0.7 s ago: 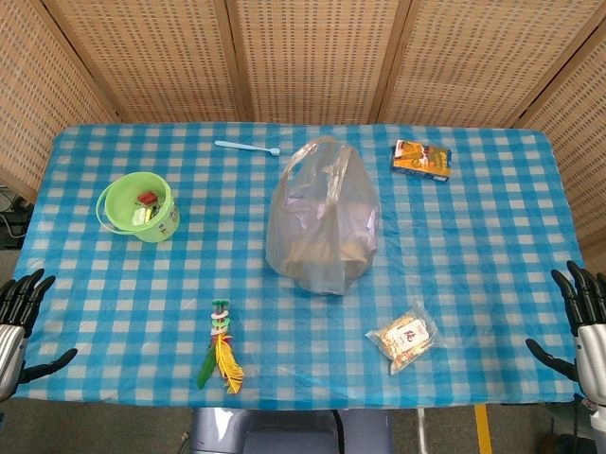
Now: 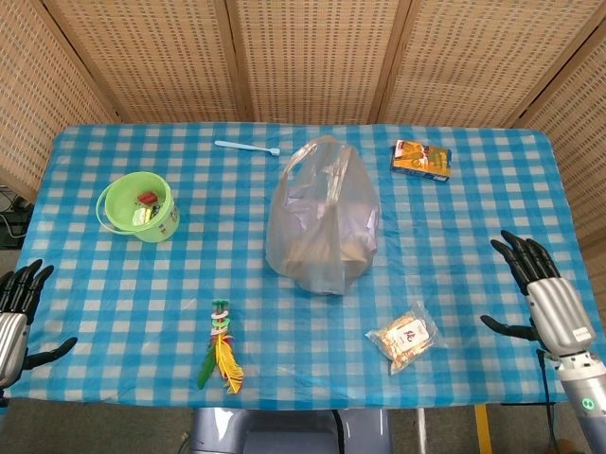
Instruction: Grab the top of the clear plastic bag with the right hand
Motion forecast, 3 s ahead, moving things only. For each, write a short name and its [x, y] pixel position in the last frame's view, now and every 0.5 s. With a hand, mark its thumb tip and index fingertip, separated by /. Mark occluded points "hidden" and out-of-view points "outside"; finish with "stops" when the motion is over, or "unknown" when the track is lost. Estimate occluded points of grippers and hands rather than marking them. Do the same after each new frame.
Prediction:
left robot hand: [76, 339]/[52, 267] [76, 328]/[51, 257] [72, 321]/[45, 250] [65, 317]/[35, 247] [62, 312]/[31, 243] [61, 309]/[29, 240] [60, 308]/[27, 239]
right robot hand: [482, 318]/[491, 241] [420, 292]/[415, 205] [360, 277]/[343, 190] [307, 260]/[292, 177] [273, 225]/[269, 151] [255, 197]/[261, 152] [253, 194]/[264, 184]

